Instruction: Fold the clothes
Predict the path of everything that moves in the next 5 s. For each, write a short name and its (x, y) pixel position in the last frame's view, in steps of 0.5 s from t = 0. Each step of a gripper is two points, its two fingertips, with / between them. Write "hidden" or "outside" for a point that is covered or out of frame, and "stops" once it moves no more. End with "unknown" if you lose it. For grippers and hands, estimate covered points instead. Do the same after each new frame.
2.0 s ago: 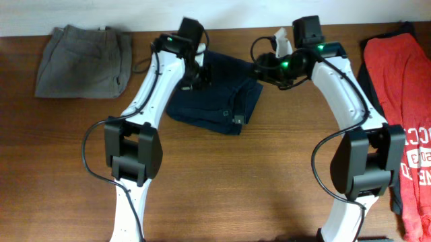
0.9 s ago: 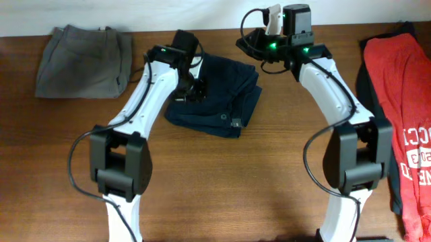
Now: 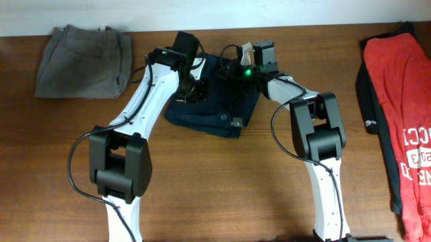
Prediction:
robot's left gripper: (200, 100)/(200, 100) (180, 94)/(180, 94) (180, 95)/(180, 95) (180, 95)/(180, 95) (175, 94)/(175, 94) (154, 91)/(154, 91) (154, 91)/(154, 91) (154, 91)/(154, 91) (154, 91)/(154, 91) (154, 91)/(154, 91) (147, 91)/(147, 91)
robot's right gripper: (215, 73)/(215, 73) (199, 39)/(199, 40) (196, 69)/(196, 69) (194, 58)/(194, 58) (207, 82)/(207, 82) (198, 109)/(198, 109) (202, 126)/(202, 126) (203, 110)/(203, 110) (210, 146)/(210, 146) (202, 101)/(202, 102) (191, 80)/(191, 80)

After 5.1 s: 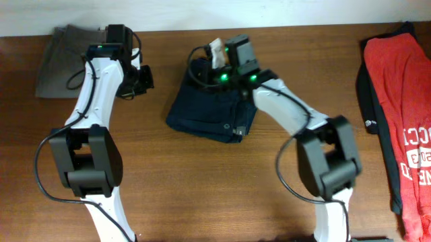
robot's left gripper: (144, 91)/(144, 91) (142, 92)/(142, 92) (145, 88)/(145, 88) (154, 86)/(155, 86) (155, 86)/(156, 86) (155, 86)/(156, 86) (164, 87)/(166, 87) (173, 88)/(175, 88) (166, 90)/(172, 89) stops
robot's right gripper: (184, 83)/(185, 84) (174, 117)/(174, 117) (199, 62)/(201, 64) (197, 58)/(197, 58) (189, 93)/(189, 93) (188, 52)/(189, 52) (200, 64)/(201, 65) (217, 56)/(218, 56) (216, 58)/(216, 58) (239, 69)/(239, 69) (233, 85)/(233, 85)

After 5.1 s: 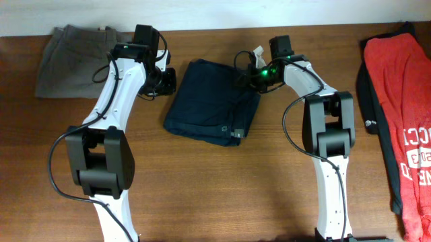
folded navy shorts: (213, 103) (213, 103) (214, 106) (217, 107) (220, 107) (220, 107) (219, 105) (217, 96) (216, 87) (205, 74) (171, 55)
robot's left gripper: (165, 92)/(171, 91) (162, 92)/(170, 91) (139, 94)/(146, 92) (141, 94)/(149, 92) (154, 105)/(178, 98) (178, 108)/(199, 105) (184, 108)/(203, 105) (193, 107)/(200, 105) (197, 97)/(197, 97) (172, 70)/(173, 69) (137, 50)/(138, 50)
robot's right gripper: (233, 85)/(233, 85) (226, 86)/(226, 86) (210, 137)/(210, 137) (221, 130)/(221, 130) (235, 101)/(254, 108) (246, 111)/(267, 116) (249, 114)/(271, 119) (249, 115)/(272, 120) (250, 117)/(273, 122) stops

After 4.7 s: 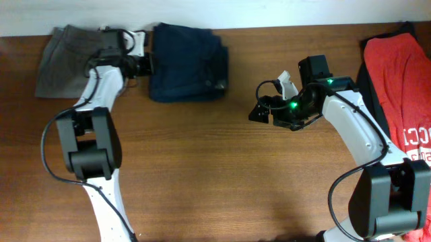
folded navy shorts: (188, 63) (160, 50) (143, 47) (129, 45) (114, 43) (104, 42) (100, 41) (96, 41) (88, 40) (81, 43) (78, 43)
robot's left gripper: (155, 62)/(156, 61) (130, 45)/(131, 44) (115, 40)/(115, 40) (99, 31)/(100, 31) (81, 33)/(82, 33) (72, 29)/(73, 29) (64, 24)/(65, 24) (60, 32)/(61, 31) (45, 33)/(46, 32) (43, 45)/(44, 45) (30, 39)/(35, 37)
robot's right gripper: (250, 118)/(274, 123) (251, 120)/(274, 125) (251, 120)/(274, 126) (251, 121)/(274, 127) (251, 121)/(274, 127) (251, 121)/(274, 127) (251, 123)/(275, 129) (251, 124)/(275, 130) (251, 125)/(275, 131) stops

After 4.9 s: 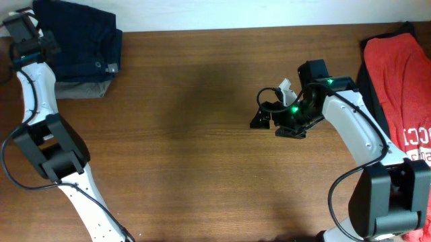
folded navy shorts: (78, 42) (79, 47) (81, 52) (80, 53) (80, 53) (79, 53) (76, 52) (71, 53) (69, 55) stops
robot's left gripper: (34, 39)/(37, 38) (18, 47)/(33, 41) (29, 60)/(43, 55) (40, 81)/(53, 75) (38, 85)/(50, 79) (48, 83)/(48, 83) (27, 59)/(27, 59) (22, 57)/(22, 57) (20, 63)/(20, 63) (16, 79)/(28, 73) (9, 65)/(25, 57)

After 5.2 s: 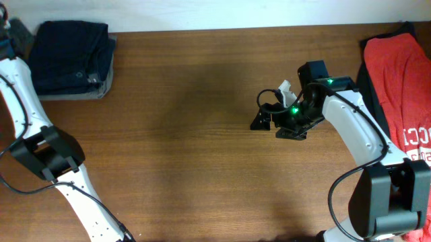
robot's left gripper: (9, 29)/(9, 29) (24, 31)/(24, 31) (43, 47)/(43, 47) (67, 17)/(67, 17) (92, 28)/(92, 28) (94, 33)/(94, 33) (78, 22)/(78, 22) (79, 68)/(79, 68) (85, 77)/(85, 77) (48, 56)/(80, 47) (55, 42)/(87, 32)
robot's right gripper: (252, 129)/(276, 136) (252, 129)/(276, 136) (252, 128)/(276, 136) (252, 128)/(276, 136) (252, 129)/(277, 137) (252, 129)/(277, 137) (252, 129)/(277, 137) (252, 128)/(276, 137) (252, 128)/(276, 136) (246, 118)/(267, 127) (272, 115)/(301, 119)

